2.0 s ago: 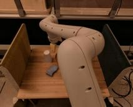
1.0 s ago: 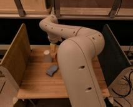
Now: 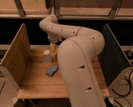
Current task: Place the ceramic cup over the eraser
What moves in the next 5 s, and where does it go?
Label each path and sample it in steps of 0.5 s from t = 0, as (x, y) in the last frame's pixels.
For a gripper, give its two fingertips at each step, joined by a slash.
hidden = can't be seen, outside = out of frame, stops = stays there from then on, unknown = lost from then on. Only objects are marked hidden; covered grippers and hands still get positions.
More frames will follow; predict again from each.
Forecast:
white ceramic cup: (48, 56) (48, 56) hidden (48, 56) (48, 56) (48, 56) (48, 56) (48, 56) (48, 56) (48, 56) (46, 51)
robot's right gripper: (54, 52)/(60, 43) (50, 52)/(54, 43) (48, 53)/(52, 44) (43, 52)/(46, 42) (39, 53)/(42, 42) (41, 54)/(43, 44) (41, 55)/(44, 46) (43, 58)/(47, 49) (45, 59)/(48, 51) (45, 56)/(46, 54) (45, 48)/(45, 47)

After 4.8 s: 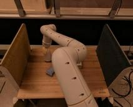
white ceramic cup: (47, 55) (44, 45) (48, 41) (55, 48) (57, 52) (61, 54) (65, 57) (65, 60) (63, 62) (65, 62) (66, 63)
robot's right gripper: (46, 52)/(46, 52) (42, 43)/(42, 42) (44, 38)/(45, 37) (54, 43)/(54, 42) (56, 47)/(57, 46) (56, 47)/(57, 47) (65, 51)/(65, 50) (63, 54)/(63, 54) (62, 56)/(63, 56) (65, 57)/(66, 57) (66, 57)/(66, 57)

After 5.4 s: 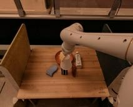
white ceramic cup: (66, 63) (64, 65) (66, 67) (66, 68) (66, 69) (65, 71) (65, 72) stops
robot's right gripper: (65, 57)/(66, 57) (63, 60)/(64, 59) (66, 62)/(67, 61) (66, 62)/(66, 62) (66, 63)/(66, 62) (65, 66)/(65, 65) (64, 66)/(66, 65) (63, 68)/(66, 65) (63, 68)/(66, 65) (62, 68)/(67, 64) (60, 70)/(70, 62)

